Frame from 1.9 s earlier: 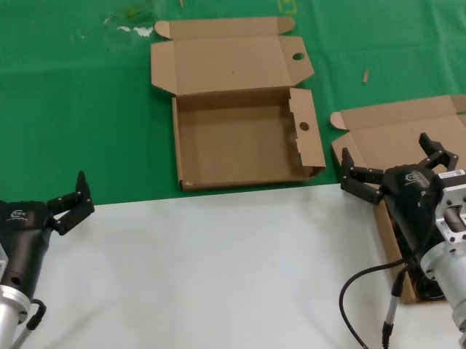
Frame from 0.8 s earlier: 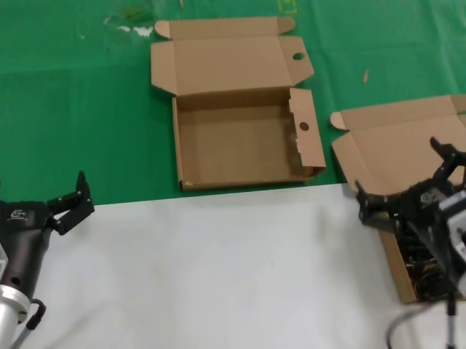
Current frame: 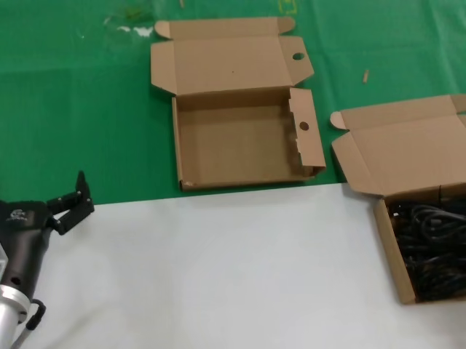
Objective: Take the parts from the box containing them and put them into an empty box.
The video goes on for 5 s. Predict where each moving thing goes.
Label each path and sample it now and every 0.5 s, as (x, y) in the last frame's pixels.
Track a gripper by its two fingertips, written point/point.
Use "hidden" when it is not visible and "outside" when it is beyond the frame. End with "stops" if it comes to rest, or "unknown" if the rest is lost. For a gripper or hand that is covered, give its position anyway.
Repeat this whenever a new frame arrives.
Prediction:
bundled black power cord: (457, 221) (457, 221) (457, 221) (457, 219) (457, 212) (457, 207) (462, 196) (437, 169) (460, 161) (452, 150) (378, 143)
robot's right gripper: outside outside (463, 240)/outside (453, 237)/(463, 179) (451, 229)/(458, 191) (452, 217)/(455, 201) (461, 202)/(464, 190) (430, 178)/(434, 165) (460, 169)/(463, 156) outside (364, 154)/(367, 141)

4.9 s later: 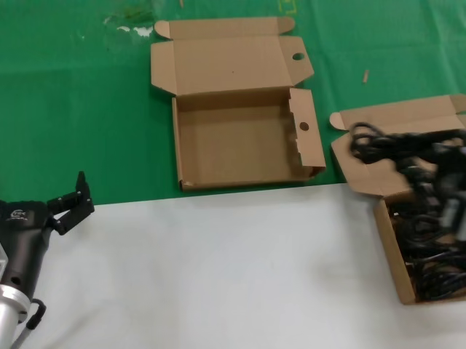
bundled black power cord: (402, 147) (284, 126) (266, 124) (249, 123) (234, 122) stops
robot's right gripper: (392, 155)/(395, 142) (276, 134)/(276, 122) (248, 127)/(248, 116) (249, 131)/(248, 113) (251, 142)/(250, 103) (255, 153)/(253, 93) (258, 159)/(256, 88) (252, 159)/(261, 85) (251, 153)/(282, 82) (265, 146)/(317, 86) (293, 143)/(360, 100)

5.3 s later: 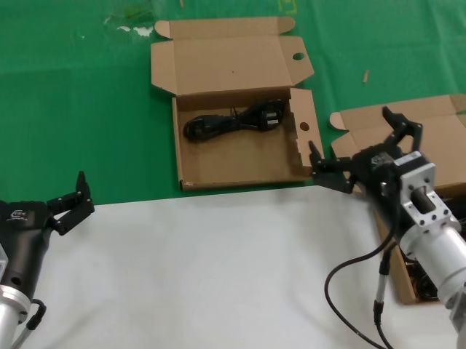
robot's right gripper: (313, 145)/(385, 112) (347, 152)/(422, 137) stops

